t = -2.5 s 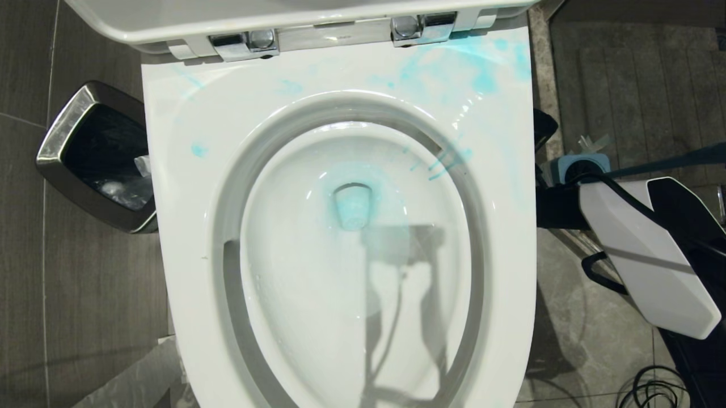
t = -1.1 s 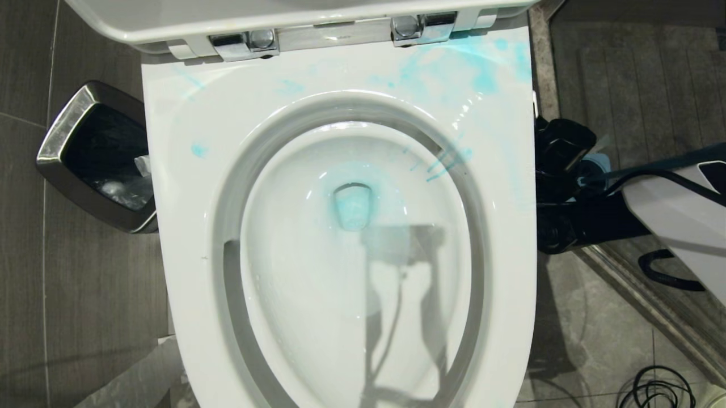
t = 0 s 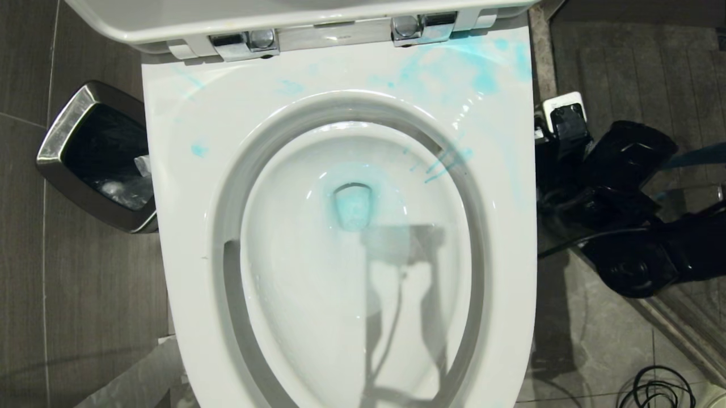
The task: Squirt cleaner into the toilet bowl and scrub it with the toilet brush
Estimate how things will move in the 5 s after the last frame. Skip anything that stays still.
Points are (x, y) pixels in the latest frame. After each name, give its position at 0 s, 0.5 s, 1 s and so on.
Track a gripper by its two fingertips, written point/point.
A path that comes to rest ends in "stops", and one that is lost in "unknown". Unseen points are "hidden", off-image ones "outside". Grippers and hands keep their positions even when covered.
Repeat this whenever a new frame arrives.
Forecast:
blue toilet brush with black bristles: (651, 169) (651, 169) (651, 169) (651, 169) (651, 169) (651, 171) (652, 170) (647, 147) (649, 144) (651, 147) (651, 150)
black robot gripper: (516, 181)/(525, 144) (537, 176)/(573, 137) (582, 190)/(631, 149) (617, 188)/(708, 184) (629, 190)/(719, 187) (608, 156)/(692, 155) (609, 140)/(667, 138) (627, 134)/(645, 133) (639, 128)/(654, 127) (694, 98)/(708, 95) (724, 82)/(725, 82)

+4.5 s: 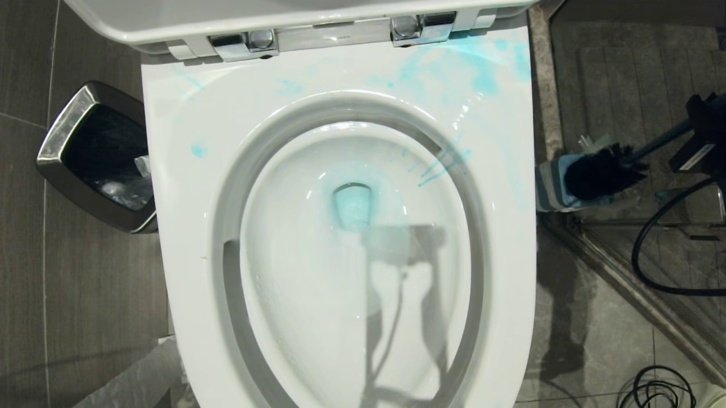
blue toilet brush with black bristles: (651, 147) (651, 149) (662, 129) (653, 102) (667, 93) (666, 83) (670, 68) (640, 73) (561, 100) (463, 114) (386, 131)
black robot gripper: (692, 99)/(707, 96) (722, 83)/(725, 83) outside outside outside outside outside outside outside outside (373, 104)/(383, 98)

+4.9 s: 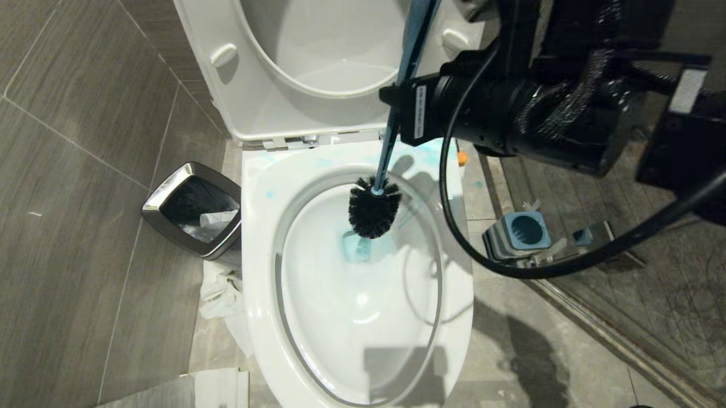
blue toilet brush with black bristles: (391, 125) (370, 148) (351, 170) (355, 178) (353, 180) (353, 177) (341, 161) (313, 155) (312, 200) (358, 234) (432, 226)
black robot gripper: (379, 94)/(389, 87) (355, 132)/(365, 125) (335, 167)/(346, 160) (341, 173)/(351, 166) (339, 177)/(349, 170) (338, 174)/(348, 167) (326, 160)/(337, 154) (295, 158)/(307, 152) (293, 205)/(305, 197) (335, 242)/(348, 234) (408, 231)/(421, 220)

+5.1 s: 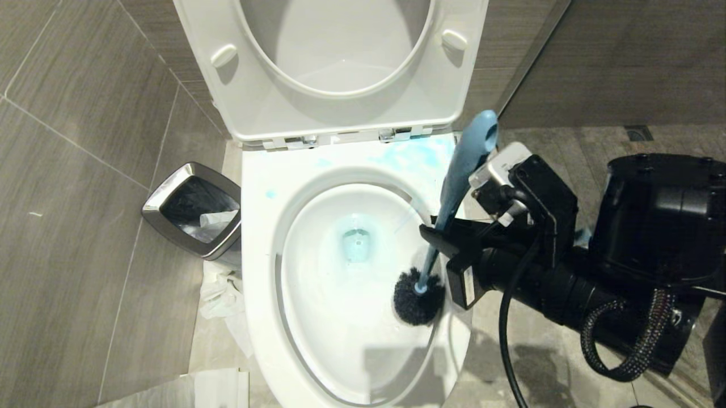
blue toilet brush with black bristles: (442, 224) (416, 188) (389, 151) (347, 158) (322, 194) (339, 213) (353, 182) (367, 151) (343, 150) (320, 163) (360, 154)
black robot gripper: (419, 229)/(431, 218) (396, 191)/(408, 183) (374, 154)/(385, 147) (329, 158)/(340, 152) (304, 196)/(316, 189) (321, 215)/(333, 207) (336, 184)/(348, 177) (351, 153)/(363, 147) (328, 151)/(339, 146) (302, 165)/(314, 159) (341, 157)/(352, 151)

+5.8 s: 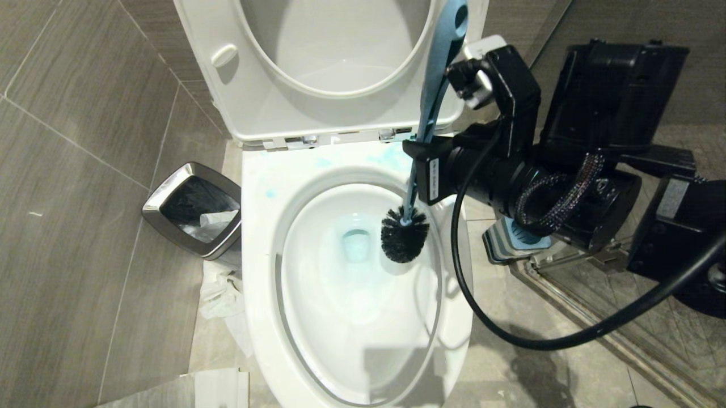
blue toilet brush with black bristles: (424, 138) (444, 102) (549, 108) (582, 130) (596, 154) (577, 172) (564, 179) (559, 184) (556, 191) (554, 198) (559, 204)
black robot gripper: (403, 145)/(414, 138) (443, 46)/(457, 40) (573, 27)/(588, 20) (577, 100)/(590, 94) (577, 152)/(589, 147) (563, 165)/(575, 161) (553, 171)/(564, 167) (548, 179)/(560, 175) (545, 190)/(557, 186) (541, 201)/(555, 196) (538, 202)/(568, 189)

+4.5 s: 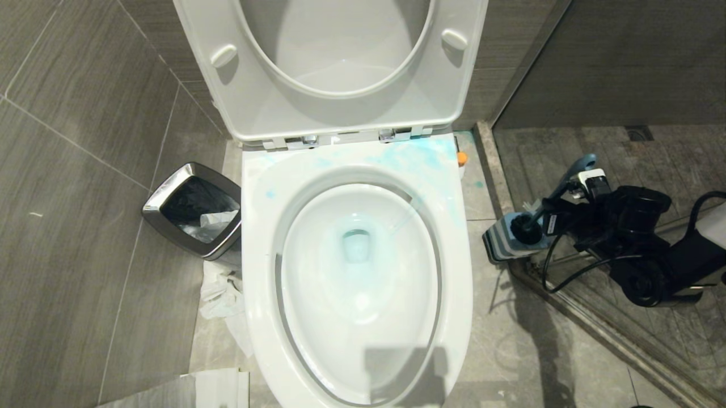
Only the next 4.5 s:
blue toilet brush with black bristles: (554, 198) (559, 204) (564, 210) stops
black robot gripper: (541, 202)/(555, 197) (537, 202)/(569, 188) (541, 203)/(588, 182) (594, 206)/(638, 192) (646, 209)/(687, 202) (689, 211)/(725, 210) outside outside outside outside

